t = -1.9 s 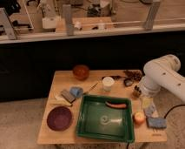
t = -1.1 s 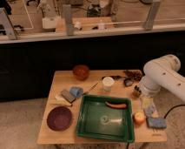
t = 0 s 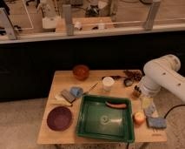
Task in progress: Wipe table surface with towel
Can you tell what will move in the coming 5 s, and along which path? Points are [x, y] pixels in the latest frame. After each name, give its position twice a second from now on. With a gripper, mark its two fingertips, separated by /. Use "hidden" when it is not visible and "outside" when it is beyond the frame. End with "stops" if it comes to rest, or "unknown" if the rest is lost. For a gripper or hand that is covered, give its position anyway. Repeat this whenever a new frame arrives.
robot's right gripper: [143, 108]/[138, 87] [148, 108]/[143, 88] [158, 109]/[154, 89] [158, 110]/[155, 90] [156, 111]/[151, 92] [152, 114]/[146, 96] [149, 114]/[143, 96] [148, 113]/[143, 96] [149, 114]/[144, 97] [148, 110]/[146, 103] [147, 106]/[147, 105]

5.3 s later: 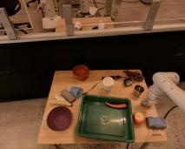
gray-blue towel: [147, 103] [145, 103] [145, 107] [147, 108] [147, 103] [145, 104] [145, 106] [147, 106] [149, 107] [148, 109] [146, 111]
robot's right gripper: [147, 104]/[146, 103] [144, 104]/[144, 103] [144, 107]/[144, 106] [147, 109]/[147, 108] [148, 104]/[147, 103] [143, 104]/[143, 103] [145, 108]/[145, 107] [150, 111]/[150, 110] [147, 105]/[147, 104] [139, 104]/[139, 103] [141, 110]/[141, 109]

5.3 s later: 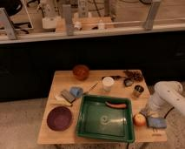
gray-blue towel: [146, 113] [143, 108] [140, 104] [141, 105] [147, 108] [150, 105] [148, 103] [141, 101] [141, 108] [149, 106] [145, 101]
robot's right gripper: [146, 113]/[145, 112] [147, 108]/[147, 107] [142, 105]/[141, 104] [139, 107]/[139, 106] [148, 109]/[147, 108] [150, 106]/[150, 105] [149, 105]/[149, 104] [140, 101]/[140, 100] [141, 108]/[141, 107] [150, 107]/[150, 106] [146, 102]/[146, 101]

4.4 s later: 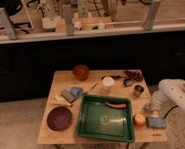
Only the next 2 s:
gray-blue towel: [149, 107] [147, 101] [137, 101] [141, 106] [150, 106]
robot's right gripper: [149, 109]/[149, 108] [148, 102]/[147, 101] [138, 102]/[138, 101] [140, 107]/[140, 106] [150, 108]/[150, 106]

